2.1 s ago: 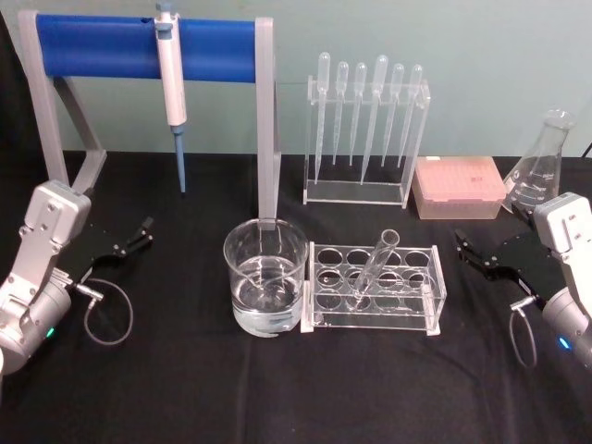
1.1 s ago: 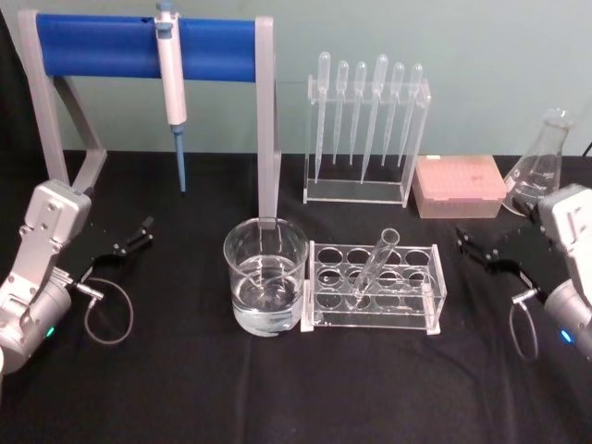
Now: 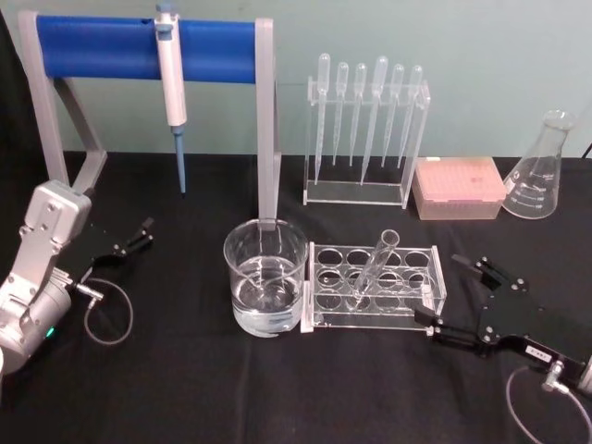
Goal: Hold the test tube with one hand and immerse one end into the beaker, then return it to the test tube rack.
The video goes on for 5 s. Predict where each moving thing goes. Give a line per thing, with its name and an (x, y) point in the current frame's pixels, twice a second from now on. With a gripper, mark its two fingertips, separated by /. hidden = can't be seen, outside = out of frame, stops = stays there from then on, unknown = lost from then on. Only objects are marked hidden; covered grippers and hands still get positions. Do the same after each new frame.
clear glass test tube: (373, 270) (373, 270) (373, 270) (373, 270) (372, 270) (368, 271) (371, 266) (382, 234) (387, 220) (389, 210) (391, 202)
robot's right gripper: (418, 317)/(452, 268) (383, 305)/(418, 260) (363, 291)/(400, 245) (353, 285)/(391, 240) (359, 276)/(384, 246) (369, 267)/(379, 255) (375, 260)/(385, 249) (390, 219)/(399, 209) (396, 183)/(406, 171) stops

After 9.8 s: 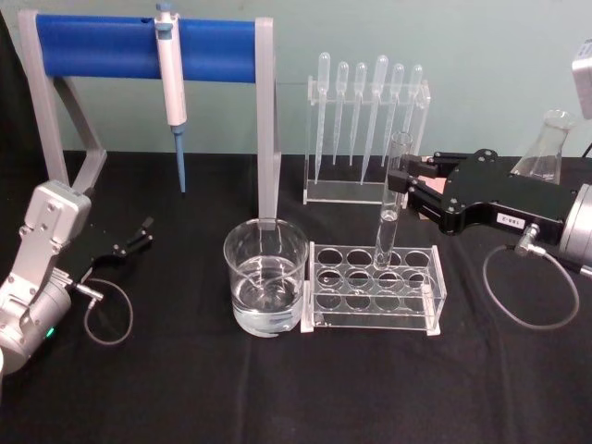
clear glass test tube: (391, 202) (391, 202) (391, 202) (391, 202) (375, 191) (347, 173) (306, 173) (276, 197) (268, 222) (267, 237) (270, 246)
robot's right gripper: (394, 183)/(404, 171) (394, 183)/(404, 171) (394, 183)/(404, 171) (394, 183)/(404, 171) (394, 183)/(404, 171) (367, 163)/(376, 150) (301, 147)/(311, 134) (271, 180)/(281, 168) (264, 207)/(274, 195) (267, 216)/(277, 204) (269, 228)/(278, 216)

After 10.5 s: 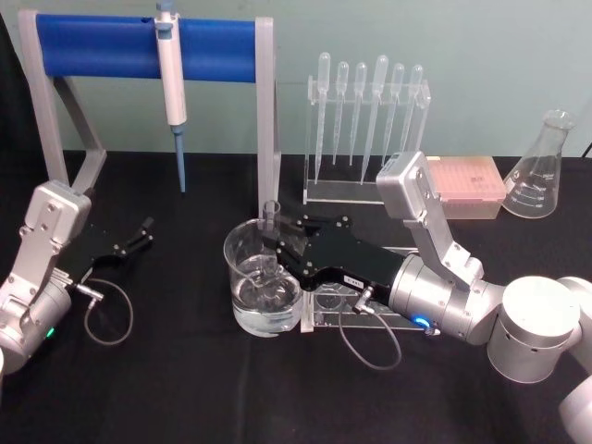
clear glass test tube: (269, 258) (269, 258) (269, 258) (269, 258) (269, 258) (269, 258) (275, 216) (307, 169) (373, 191) (383, 221) (377, 227)
robot's right gripper: (269, 241)/(278, 229) (269, 241)/(278, 229) (269, 241)/(278, 229) (269, 241)/(278, 229) (269, 241)/(278, 229) (269, 241)/(278, 229) (275, 196)/(286, 184) (305, 146)/(316, 133) (388, 182)/(398, 169) (387, 211)/(397, 197) (381, 215)/(390, 202)

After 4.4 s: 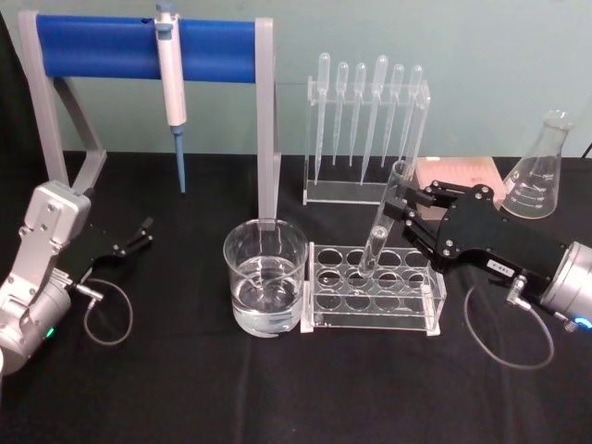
clear glass test tube: (384, 220) (378, 226) (373, 233) (371, 244) (368, 255) (368, 260) (372, 270) stops
robot's right gripper: (390, 208)/(399, 194) (382, 214)/(391, 201) (378, 220)/(387, 207) (373, 233)/(382, 221) (370, 244)/(379, 233) (368, 247)/(379, 233) (362, 247)/(390, 213) (404, 189)/(453, 155) (459, 190)/(518, 174) (462, 217)/(520, 203) (455, 221)/(512, 206)

